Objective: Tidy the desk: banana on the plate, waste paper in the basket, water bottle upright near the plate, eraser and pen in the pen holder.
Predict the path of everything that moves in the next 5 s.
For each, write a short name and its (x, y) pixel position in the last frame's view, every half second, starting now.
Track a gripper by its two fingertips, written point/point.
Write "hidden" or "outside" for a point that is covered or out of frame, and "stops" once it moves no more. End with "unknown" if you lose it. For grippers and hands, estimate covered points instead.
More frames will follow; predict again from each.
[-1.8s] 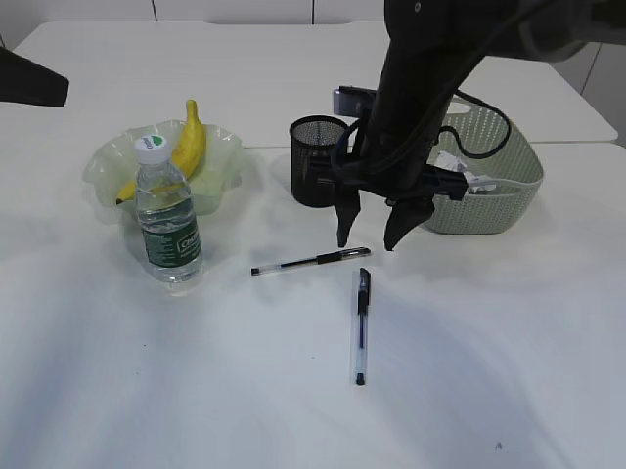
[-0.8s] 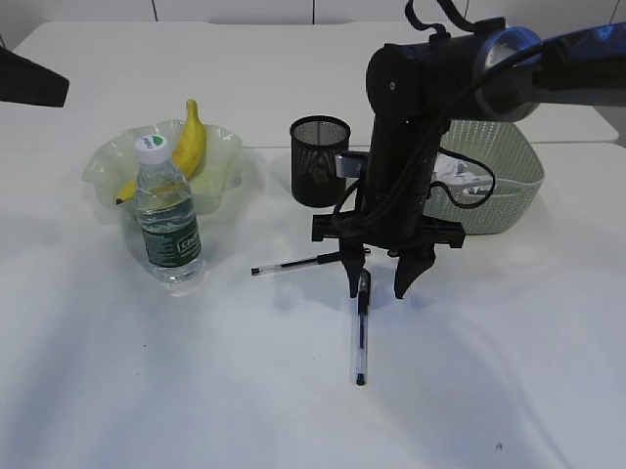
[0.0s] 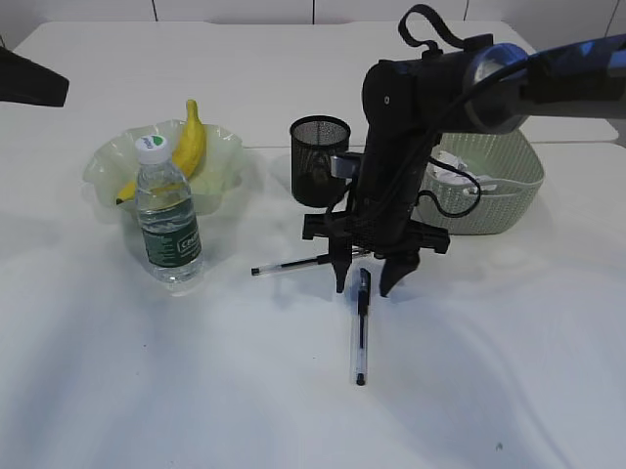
robot's right gripper: (337, 289)/(375, 292) (341, 285)/(378, 287) (348, 282)/(384, 283) (349, 289)/(385, 289) (348, 297)/(384, 297) (349, 299)/(384, 299) (358, 301)/(382, 301) stops

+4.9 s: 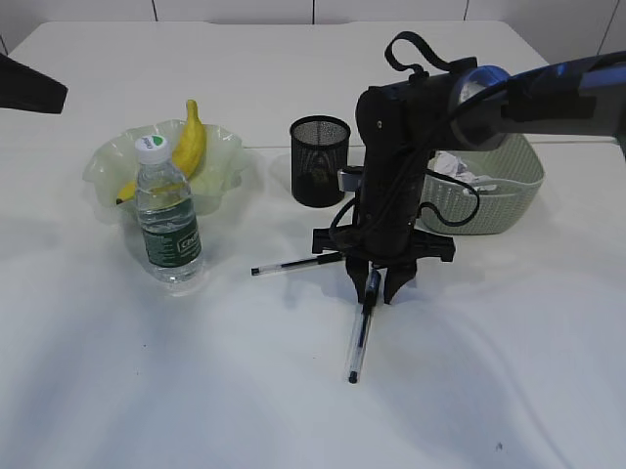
clear pen with black cap: (365, 326) (366, 325) (374, 325) (374, 305) (365, 238) (354, 162) (346, 114) (339, 73) (331, 67) (321, 112) (316, 141)
robot's right gripper: (358, 299)/(380, 300) (361, 299)/(376, 300) (368, 298)/(373, 298) (370, 293)/(374, 293) (356, 210)/(360, 210) (349, 130)/(353, 130) (338, 63)/(341, 63) (325, 3)/(328, 3) (325, 4)/(328, 3) (320, 15)/(323, 15) (319, 17)/(321, 17)

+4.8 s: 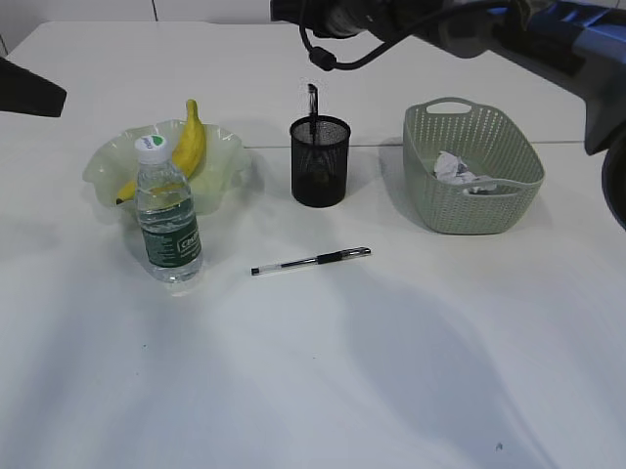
robot's left gripper: (53, 97)/(58, 99) (53, 97)/(58, 99) (52, 98)/(58, 101) (52, 99)/(58, 101) (52, 99)/(58, 101) (52, 99)/(58, 101) (48, 110)/(54, 113) (48, 111)/(54, 114) (49, 109)/(55, 111) (56, 87)/(62, 87) (90, 94)/(95, 94)
robot's right gripper: (319, 17)/(321, 17) (324, 23)/(326, 23) (340, 32)/(342, 32) (350, 100)/(352, 100) (322, 151)/(324, 151) (310, 154)/(314, 155) (282, 148)/(330, 161) (275, 145)/(320, 170) (290, 146)/(338, 161) (319, 152)/(361, 137) (369, 140)/(405, 128)

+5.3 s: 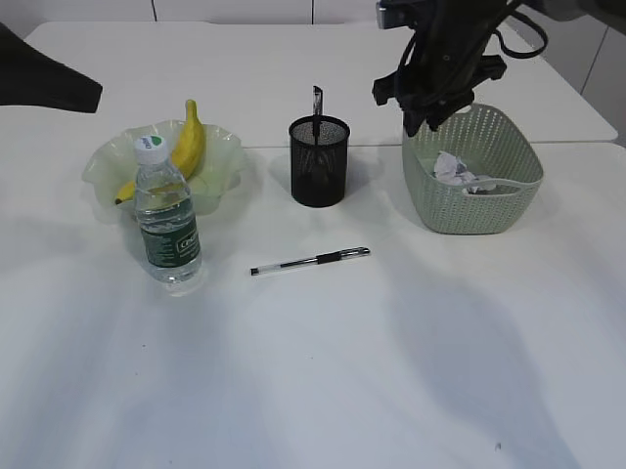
robot's left gripper: (90, 94)/(95, 94) (85, 48)/(95, 55) (151, 77)/(168, 99) (214, 125)/(229, 150) (265, 152)/(280, 177) (268, 192)/(283, 215) (270, 226)/(284, 248) (279, 237)/(292, 260) (287, 248)/(296, 274) (287, 245)/(297, 272) (283, 243)/(292, 270)
robot's right gripper: (406, 131)/(425, 127) (423, 128)/(440, 126) (436, 126)/(470, 122) (442, 131)/(470, 117) (444, 131)/(470, 116) (441, 133)/(465, 116) (440, 133)/(463, 116) (434, 133)/(457, 117) stops

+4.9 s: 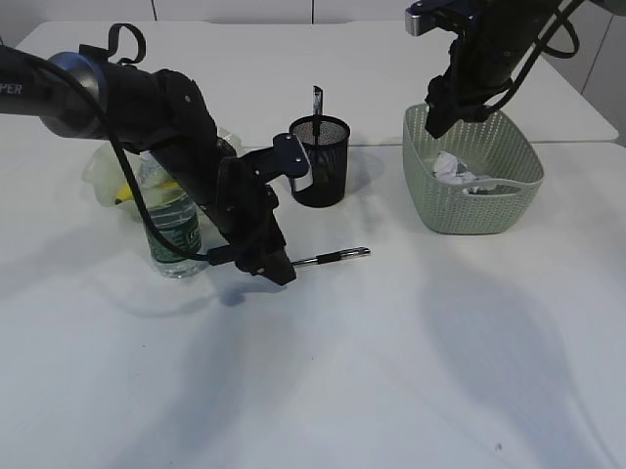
robot's left gripper: (283, 245)/(292, 271) (283, 246)/(292, 273) (283, 255)/(292, 281) (283, 261)/(291, 287) (283, 272)/(290, 296) (282, 275)/(290, 299) (283, 272)/(293, 294) (284, 266)/(295, 287) (280, 278)/(288, 297) (277, 282)/(285, 301) (277, 276)/(285, 294)

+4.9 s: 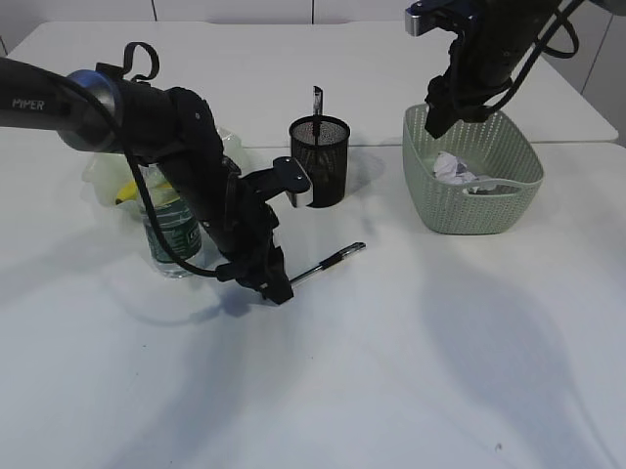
clear pen with black cap: (314, 271) (314, 271) (314, 271) (314, 271) (314, 271) (314, 271) (314, 271) (314, 271) (314, 271) (314, 283) (315, 298)
robot's left gripper: (277, 278)/(285, 296) (277, 275)/(285, 292) (274, 278)/(284, 295) (267, 289)/(276, 305) (279, 272)/(286, 288) (285, 269)/(293, 285) (285, 269)/(292, 286) (283, 277)/(291, 294) (284, 279)/(291, 294) (281, 286)/(284, 296) (275, 297)/(276, 300)

